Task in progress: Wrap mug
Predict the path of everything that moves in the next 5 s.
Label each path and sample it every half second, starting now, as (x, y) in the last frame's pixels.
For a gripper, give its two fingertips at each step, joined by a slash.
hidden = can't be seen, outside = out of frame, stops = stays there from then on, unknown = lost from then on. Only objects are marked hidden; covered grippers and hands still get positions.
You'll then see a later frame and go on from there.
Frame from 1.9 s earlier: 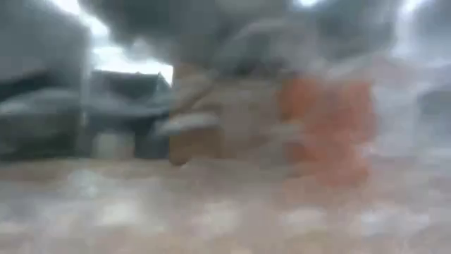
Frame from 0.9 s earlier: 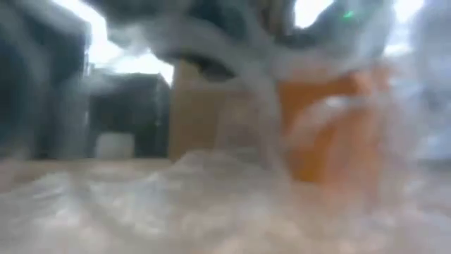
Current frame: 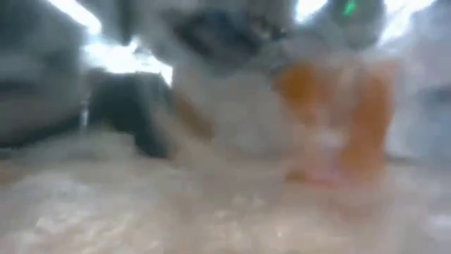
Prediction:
orange mug: (334, 125) (334, 125) (334, 125) (335, 128) (335, 130) (335, 132) (329, 134) (326, 130) (328, 129) (331, 129) (333, 129)
bubble wrap sheet: (233, 141) (233, 141) (233, 141) (238, 144) (240, 145) (251, 150) (251, 149) (253, 148) (256, 149) (259, 151) (262, 152)
left gripper: (278, 71)/(282, 56) (287, 74)/(291, 62) (296, 78)/(300, 67) (289, 81)/(294, 70) (286, 84)/(291, 73) (281, 86)/(288, 74) (279, 88)/(285, 76) (280, 87)/(286, 75) (283, 86)/(289, 74) (286, 86)/(292, 74) (289, 85)/(296, 73)
right gripper: (335, 85)/(347, 85) (335, 83)/(347, 83) (335, 81)/(347, 81) (334, 87)/(346, 87) (334, 90)/(346, 90) (334, 93)/(346, 93) (324, 97)/(336, 97) (318, 86)/(331, 86) (321, 84)/(334, 84) (326, 84)/(338, 84) (324, 82)/(337, 82)

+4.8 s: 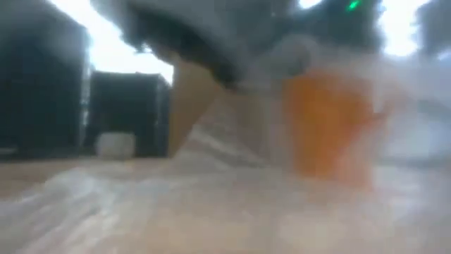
orange mug: (333, 129) (333, 128) (333, 128) (333, 128) (333, 128) (333, 129) (334, 129) (333, 130) (331, 130) (328, 132) (325, 134)
bubble wrap sheet: (261, 152) (265, 154) (268, 155) (268, 155) (268, 155) (266, 155) (264, 155) (262, 155) (255, 151) (241, 142) (227, 133)
left gripper: (288, 86)/(295, 73) (290, 85)/(298, 72) (292, 83)/(302, 71) (292, 83)/(302, 71) (292, 87)/(302, 72) (292, 91)/(301, 75) (290, 94)/(300, 78) (287, 96)/(298, 79) (272, 95)/(282, 78) (239, 89)/(245, 77) (206, 84)/(207, 75)
right gripper: (328, 85)/(341, 85) (318, 78)/(330, 78) (310, 70)/(320, 70) (307, 59)/(316, 59) (331, 65)/(342, 65) (337, 75)/(349, 75) (337, 83)/(349, 83) (338, 86)/(350, 86) (336, 91)/(349, 91) (330, 99)/(343, 99) (324, 107)/(338, 107)

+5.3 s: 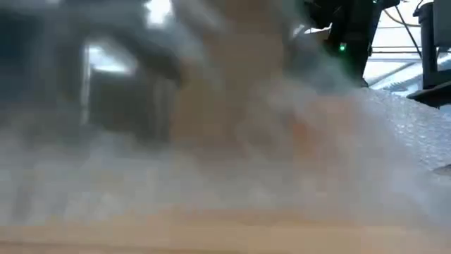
bubble wrap sheet: (218, 127) (234, 143) (249, 160) (268, 156) (306, 89) (334, 95) (346, 107) (352, 111) (357, 113) (359, 114) (356, 120)
left gripper: (187, 81)/(185, 74) (140, 100)/(135, 94) (94, 119)/(85, 114) (80, 119)/(72, 114) (196, 55)/(199, 48) (294, 52)/(297, 46) (316, 69)/(318, 62) (317, 78)/(318, 72) (318, 83)/(319, 78) (317, 86)/(318, 81) (312, 88)/(313, 82)
right gripper: (321, 111)/(335, 111) (321, 109)/(335, 109) (321, 107)/(335, 107) (321, 105)/(335, 105) (321, 102)/(335, 102) (323, 101)/(337, 101) (326, 94)/(339, 94) (340, 86)/(351, 86) (336, 82)/(347, 82) (314, 81)/(324, 81) (322, 91)/(334, 91)

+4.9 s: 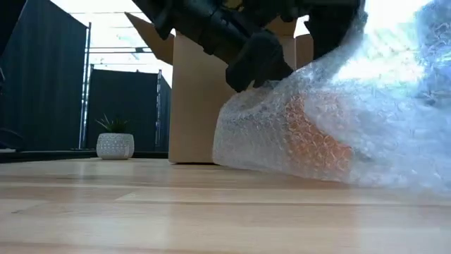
orange mug: (321, 135) (321, 135) (322, 135) (323, 135) (327, 135) (340, 134) (351, 134) (354, 133) (354, 132) (360, 133) (361, 132)
bubble wrap sheet: (357, 119) (352, 126) (353, 126) (356, 123) (361, 122) (368, 120) (372, 114) (376, 107) (376, 100) (383, 103) (377, 103)
left gripper: (313, 90)/(314, 85) (309, 79)/(310, 73) (284, 90)/(286, 81) (249, 111)/(256, 99) (290, 102)/(292, 94) (312, 104)/(313, 98) (317, 115)/(315, 108) (319, 120)/(316, 111) (319, 120)/(316, 111) (320, 117)/(319, 101) (320, 118)/(318, 98)
right gripper: (319, 88)/(331, 88) (335, 100)/(348, 100) (329, 108)/(343, 108) (317, 116)/(331, 116) (323, 115)/(337, 115) (333, 114)/(347, 114) (341, 97)/(355, 97) (353, 74)/(367, 74) (325, 63)/(338, 65) (342, 60)/(356, 61) (376, 28)/(390, 28)

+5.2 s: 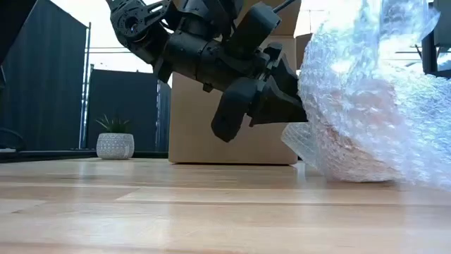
orange mug: (360, 132) (360, 132) (360, 132) (360, 133) (365, 135) (371, 135) (373, 135) (372, 135) (371, 135) stops
bubble wrap sheet: (373, 102) (374, 99) (383, 100) (389, 106) (392, 110) (396, 109) (393, 111) stops
left gripper: (319, 119)/(318, 98) (319, 119)/(318, 98) (319, 119)/(318, 97) (319, 119)/(318, 95) (320, 118)/(323, 96) (317, 108)/(319, 89) (313, 86)/(313, 74) (319, 94)/(321, 87) (342, 100)/(346, 89) (341, 99)/(347, 82) (339, 97)/(346, 75)
right gripper: (388, 14)/(402, 14) outside (375, 52)/(389, 49) (370, 69)/(384, 69) (367, 95)/(381, 95) (369, 105)/(383, 105) (366, 105)/(380, 105) (363, 104)/(377, 104) stops

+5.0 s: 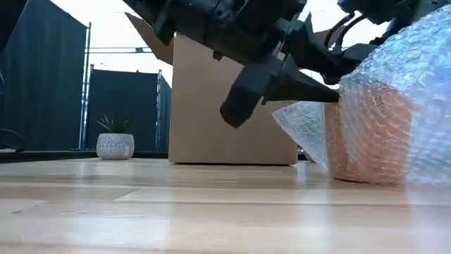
orange mug: (368, 134) (367, 134) (365, 134) (363, 134) (362, 133) (359, 133) (348, 133) (343, 133) (346, 133) (341, 133) (339, 133)
bubble wrap sheet: (390, 110) (389, 109) (388, 108) (386, 106) (386, 102) (386, 101) (384, 102) (384, 98) (382, 93) (379, 119) (380, 121)
left gripper: (339, 97)/(346, 74) (343, 116)/(344, 84) (351, 116)/(348, 83) (352, 119)/(348, 83) (350, 122)/(344, 85) (348, 126)/(340, 85) (341, 129)/(336, 85) (340, 125)/(333, 85) (336, 129)/(328, 88) (340, 124)/(328, 85) (335, 122)/(329, 83)
right gripper: (360, 104)/(374, 104) (358, 102)/(373, 102) (354, 97)/(369, 97) (346, 73)/(359, 76) (344, 53)/(358, 57) (354, 56)/(366, 63) (340, 69)/(351, 75) (338, 74)/(349, 80) (356, 60)/(366, 65) (343, 81)/(356, 87) (345, 85)/(357, 91)

